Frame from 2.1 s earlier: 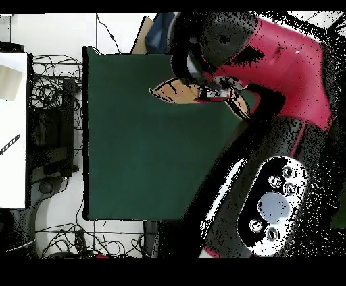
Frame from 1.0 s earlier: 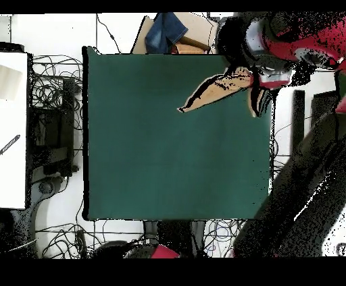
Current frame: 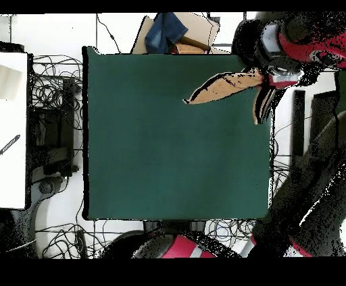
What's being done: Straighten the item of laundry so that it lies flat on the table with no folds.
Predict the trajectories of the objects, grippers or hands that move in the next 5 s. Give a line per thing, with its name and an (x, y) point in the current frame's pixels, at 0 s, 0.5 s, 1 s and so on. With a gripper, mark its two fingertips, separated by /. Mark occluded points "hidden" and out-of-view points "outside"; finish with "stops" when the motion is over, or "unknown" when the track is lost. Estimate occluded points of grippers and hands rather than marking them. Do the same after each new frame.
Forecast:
tan towel: (234, 92) (230, 103) (221, 100) (212, 100) (208, 99) (208, 100) (206, 98) (195, 99) (190, 99) (188, 98) (176, 98)
robot gripper: (262, 84)/(268, 84) (249, 89)/(255, 89) (240, 88)/(246, 88) (228, 87)/(235, 87) (224, 86)/(231, 86) (224, 86)/(230, 86) (220, 88)/(227, 88) (207, 89)/(213, 89) (200, 89)/(206, 89) (196, 89)/(203, 89) (180, 89)/(186, 89)

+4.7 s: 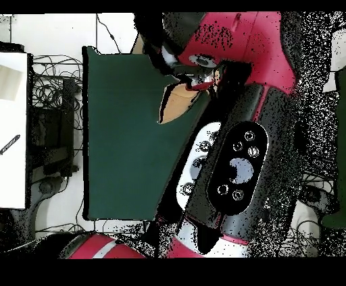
tan towel: (187, 98) (169, 98) (157, 98) (158, 98) (167, 100) (177, 102) (183, 104) (189, 106) (192, 106) stops
robot gripper: (195, 89)/(201, 89) (170, 90)/(176, 90) (154, 90)/(161, 90) (155, 92)/(162, 92) (165, 100)/(171, 100) (178, 110)/(185, 110) (191, 118)/(198, 119) (200, 124)/(207, 125) (204, 125)/(211, 126) (207, 125)/(213, 126) (206, 130)/(212, 131)

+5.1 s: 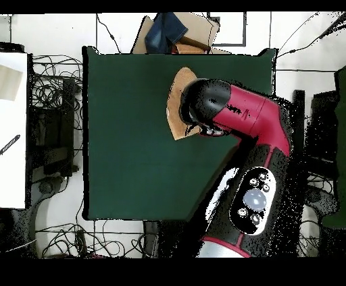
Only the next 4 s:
tan towel: (192, 108) (196, 112) (200, 118) (202, 122) (203, 122) (203, 123) (207, 127) (213, 135) (214, 144)
robot gripper: (205, 131)/(212, 132) (215, 140)/(221, 141) (222, 147)/(228, 149) (225, 151)/(232, 153) (222, 152)/(228, 153) (219, 156)/(226, 158) (228, 167)/(235, 168) (235, 179)/(241, 181) (229, 193)/(236, 194)

